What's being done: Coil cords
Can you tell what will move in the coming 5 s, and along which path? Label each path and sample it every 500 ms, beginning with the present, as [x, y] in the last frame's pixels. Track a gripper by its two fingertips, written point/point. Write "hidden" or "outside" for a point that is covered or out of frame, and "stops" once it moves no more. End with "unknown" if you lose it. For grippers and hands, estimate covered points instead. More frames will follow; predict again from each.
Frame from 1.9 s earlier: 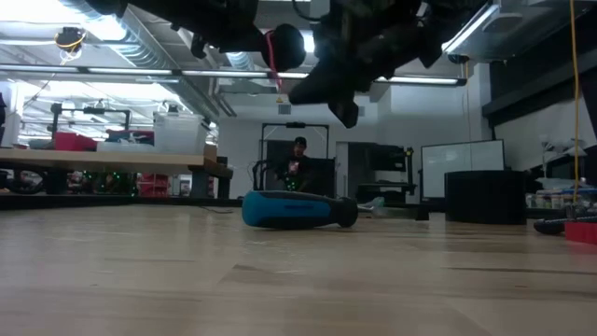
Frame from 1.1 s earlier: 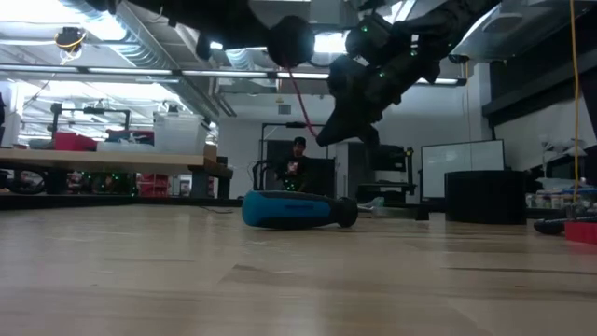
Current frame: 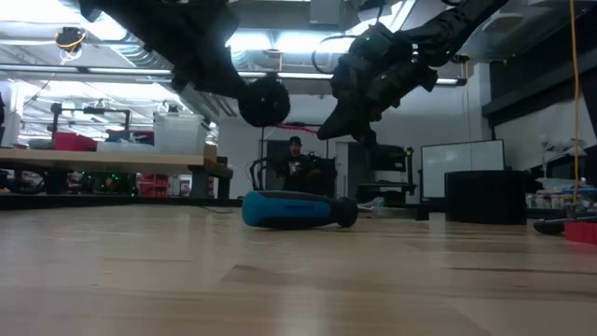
spool of red cord: [264, 102] [268, 96] [272, 90] [280, 79] [282, 79] [284, 86] [301, 98] [303, 86] stops
robot's left gripper: [251, 96]/[251, 96] [250, 99]/[250, 99] [255, 94]/[255, 94] [266, 74]/[266, 74] [266, 73]/[266, 73] [266, 80]/[266, 80] [285, 92]/[285, 92] [291, 84]/[291, 84] stops
robot's right gripper: [320, 137]/[320, 137] [294, 84]/[294, 85] [277, 50]/[277, 51] [270, 58]/[270, 59] [270, 61]/[271, 62] [280, 71]/[280, 72] [296, 82]/[297, 83] [296, 110]/[298, 110] [297, 112]/[300, 113] [314, 118]/[315, 117] [310, 118]/[319, 116]

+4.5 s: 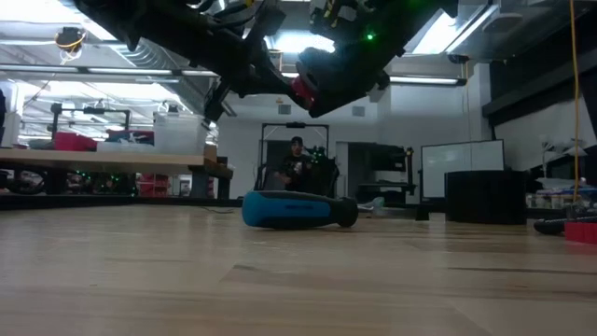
spool of red cord: [307, 84] [306, 82] [300, 85] [292, 106] [283, 131] [275, 156] [264, 173] [264, 178] [251, 191] [248, 195] [245, 199]
robot's left gripper: [291, 86]/[291, 86] [291, 84]/[291, 84] [285, 86]/[285, 86] [277, 106]/[277, 106] [252, 143]/[252, 143] [254, 155]/[254, 155] [247, 170]/[247, 170] [246, 177]/[246, 177] [229, 195]/[229, 195] [217, 206]/[221, 203] [204, 216]/[218, 205]
robot's right gripper: [314, 118]/[315, 117] [310, 118]/[319, 116] [329, 135]/[338, 130] [364, 148]/[371, 140] [399, 135]/[407, 126] [413, 115]/[420, 107] [435, 75]/[444, 71] [453, 46]/[463, 46] [466, 30]/[475, 32] [472, 22]/[480, 25] [470, 13]/[476, 18]

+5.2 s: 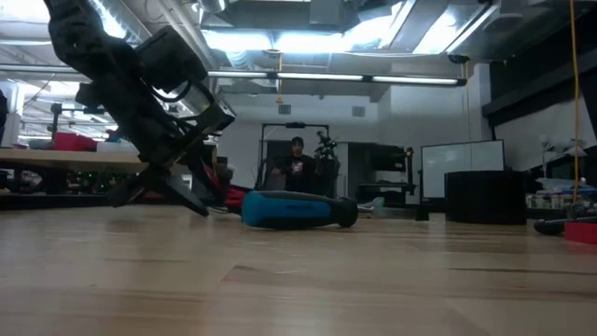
robot's left gripper: [206, 213]/[219, 202] [179, 224]/[194, 214] [157, 193]/[170, 182] [174, 114]/[179, 104] [185, 55]/[183, 43] [182, 79]/[178, 69] [180, 84]/[176, 74] [178, 87]/[173, 78] [170, 106]/[164, 97] [156, 144]/[150, 135] [154, 147]/[149, 138]
robot's right gripper: outside/[477, 1] outside outside outside [493, 10]/[492, 25] [494, 35]/[491, 50] [486, 65]/[481, 80] [488, 70]/[475, 87] [500, 74]/[482, 89] stops

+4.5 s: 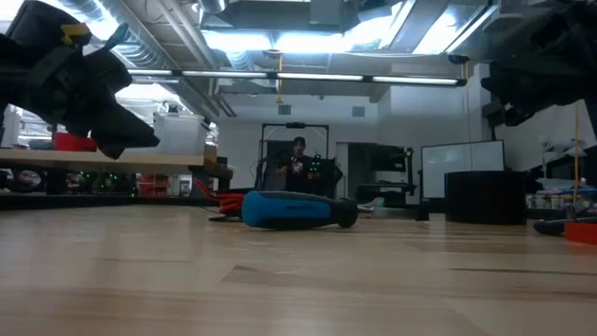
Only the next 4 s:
robot's left gripper: [156, 144]/[150, 135] [154, 147]/[149, 138] [154, 144]/[149, 135] [158, 93]/[151, 81] [156, 83]/[149, 70] stops

